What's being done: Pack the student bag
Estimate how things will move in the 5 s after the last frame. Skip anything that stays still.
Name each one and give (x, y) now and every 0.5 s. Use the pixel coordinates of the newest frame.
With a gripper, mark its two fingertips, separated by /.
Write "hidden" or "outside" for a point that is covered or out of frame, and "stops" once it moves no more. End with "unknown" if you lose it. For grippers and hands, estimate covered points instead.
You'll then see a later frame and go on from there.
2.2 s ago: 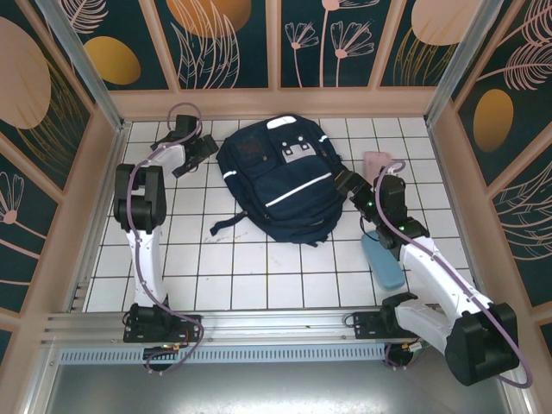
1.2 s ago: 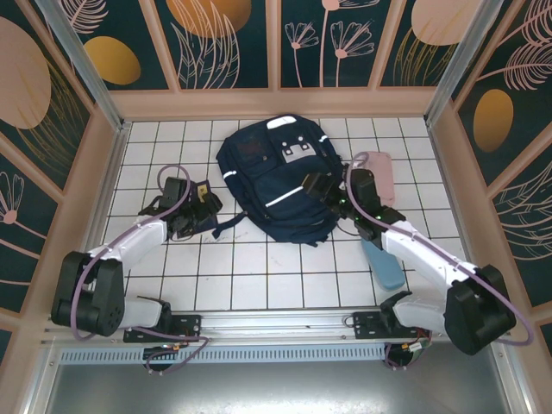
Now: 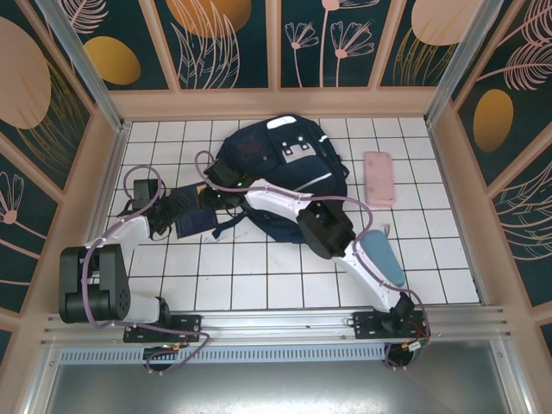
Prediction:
navy notebook with yellow label: (195, 210) (195, 210) (213, 224) (213, 224) (214, 224) (217, 222) (222, 218) (220, 219) (208, 206) (191, 183) (239, 156)
robot's left gripper: (167, 220)/(183, 203) (164, 220)/(180, 202) (168, 217)/(182, 199) (180, 224)/(193, 208) (188, 229)/(201, 215) (195, 226)/(205, 216) (200, 211)/(207, 200) (205, 222)/(209, 207) (201, 212)/(202, 211) (180, 182)/(182, 180) (227, 153)/(228, 152)
robot's right gripper: (204, 203)/(215, 202) (206, 213)/(220, 208) (223, 227)/(236, 220) (224, 217)/(235, 214) (226, 218)/(234, 216) (228, 215)/(235, 214) (229, 214)/(235, 214) (227, 215)/(233, 214) (225, 214)/(235, 214) (236, 196)/(254, 197) (271, 178)/(283, 188)

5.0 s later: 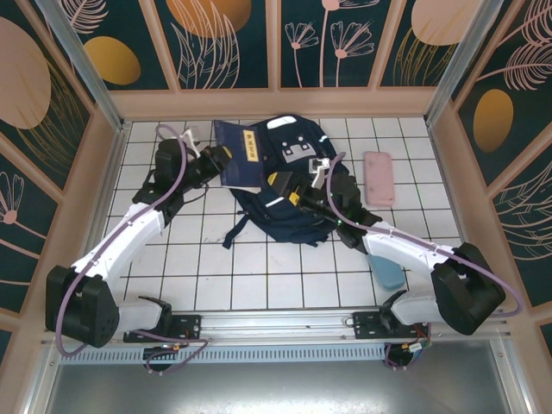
navy notebook with yellow label: (239, 156) (274, 142) (277, 137) (285, 137) (296, 138) (307, 139) (358, 158) (373, 171) (374, 178) (359, 185) (335, 194)
robot's left gripper: (226, 153)/(228, 152) (263, 141)/(265, 140) (264, 140)/(265, 138) (259, 135)/(259, 134) (256, 139)/(258, 135) (250, 163)/(264, 150) (289, 183)/(313, 186) (299, 192)/(319, 205) (305, 191)/(311, 196) (301, 167)/(302, 167) (299, 152)/(299, 153)
robot's right gripper: (270, 178)/(283, 188) (281, 170)/(284, 185) (290, 159)/(287, 174) (285, 147)/(280, 158) (283, 152)/(283, 154) (312, 151)/(313, 152) (359, 167)/(360, 168) (376, 182)/(377, 184) (377, 185)/(378, 186) (370, 194)/(371, 196) (347, 199)/(348, 200)

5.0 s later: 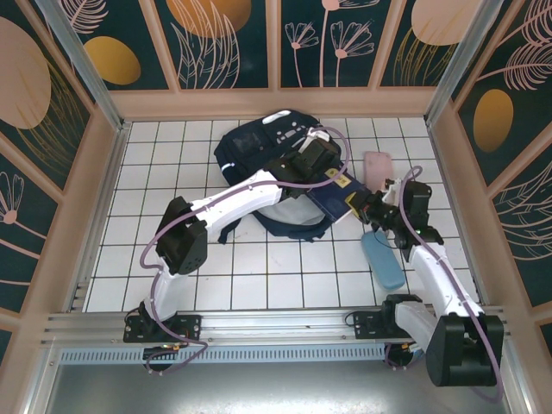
robot's left gripper: (299, 152)/(299, 152) (298, 146)/(299, 146) (296, 145)/(296, 145) (295, 143)/(296, 144) (276, 136)/(299, 141) (215, 185)/(239, 182) (211, 196)/(235, 193) (220, 202)/(241, 201) (230, 203)/(245, 205) (237, 200)/(250, 205) (238, 202)/(248, 209)
robot's right gripper: (347, 199)/(347, 200) (321, 189)/(322, 190) (298, 164)/(299, 166) (299, 164)/(306, 183) (336, 194)/(347, 209) (323, 188)/(335, 199) (307, 189)/(314, 198) (306, 191)/(312, 198) (307, 182)/(308, 183) (308, 167)/(308, 167) (311, 163)/(311, 163)

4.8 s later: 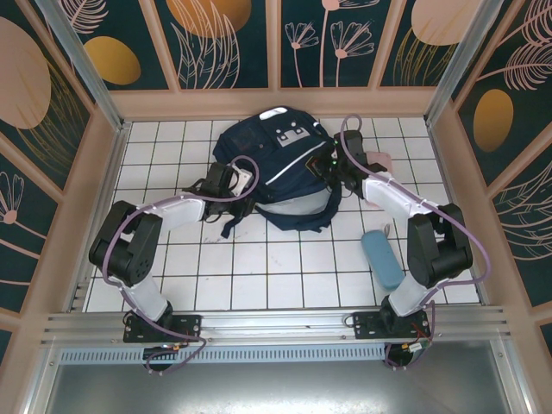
navy blue backpack: (279, 168) (280, 167) (280, 167) (280, 167) (280, 167) (280, 167) (280, 167) (279, 167) (277, 166) (272, 170) (267, 174)
robot's left gripper: (238, 198)/(250, 204) (242, 201)/(248, 208) (250, 196)/(254, 201) (252, 200)/(252, 200) (251, 196)/(251, 197) (249, 206)/(256, 210) (243, 199)/(252, 205) (249, 204)/(250, 205) (246, 202)/(247, 202) (259, 220)/(260, 221) (232, 205)/(251, 207)
robot's right gripper: (309, 165)/(310, 165) (312, 162)/(312, 162) (312, 159)/(312, 160) (313, 161)/(313, 161) (313, 161)/(313, 161) (310, 162)/(311, 163) (312, 163)/(312, 163) (313, 164)/(313, 164) (311, 167)/(311, 167) (305, 169)/(305, 169) (306, 172)/(318, 178)

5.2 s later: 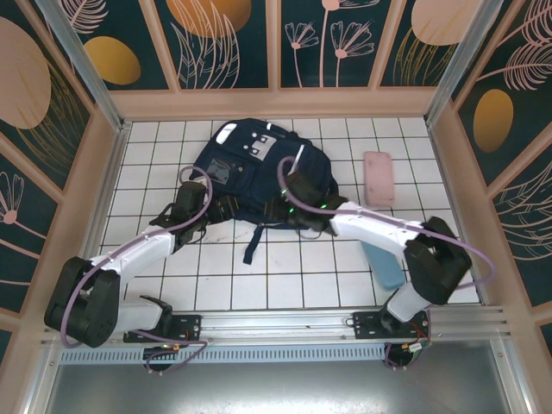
robot's left gripper: (210, 208)/(232, 203) (189, 213)/(212, 200) (185, 213)/(209, 200) (184, 213)/(208, 200) (184, 213)/(208, 200) (186, 215)/(209, 202) (208, 218)/(222, 207) (224, 216)/(232, 208) (226, 217)/(231, 210) (225, 209)/(225, 209) (222, 199)/(223, 199)
robot's right gripper: (272, 208)/(284, 210) (250, 227)/(258, 229) (253, 226)/(263, 229) (255, 226)/(264, 228) (259, 227)/(266, 228) (261, 229)/(265, 230) (261, 227)/(262, 227) (261, 227)/(261, 227) (261, 227)/(261, 227) (289, 230)/(289, 230) (317, 211)/(317, 211)

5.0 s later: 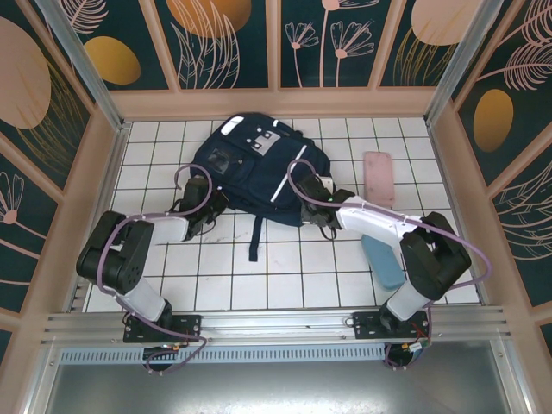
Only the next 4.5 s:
navy blue backpack: (261, 169) (254, 169) (247, 170) (244, 171) (244, 172) (244, 171) (245, 169) (244, 173) stops
robot's left gripper: (222, 199)/(223, 199) (195, 195)/(210, 182) (210, 220)/(219, 204) (224, 221)/(229, 208) (223, 217)/(224, 216) (223, 217)/(223, 217) (212, 212)/(217, 205) (202, 224)/(213, 212) (224, 232)/(236, 219) (226, 226)/(234, 217)
robot's right gripper: (317, 211)/(317, 211) (282, 215)/(282, 215) (246, 214)/(246, 214) (245, 224)/(246, 224) (264, 228)/(264, 228) (296, 212)/(297, 212) (301, 199)/(301, 199) (269, 219)/(269, 219) (296, 187)/(313, 190) (295, 172)/(302, 176)

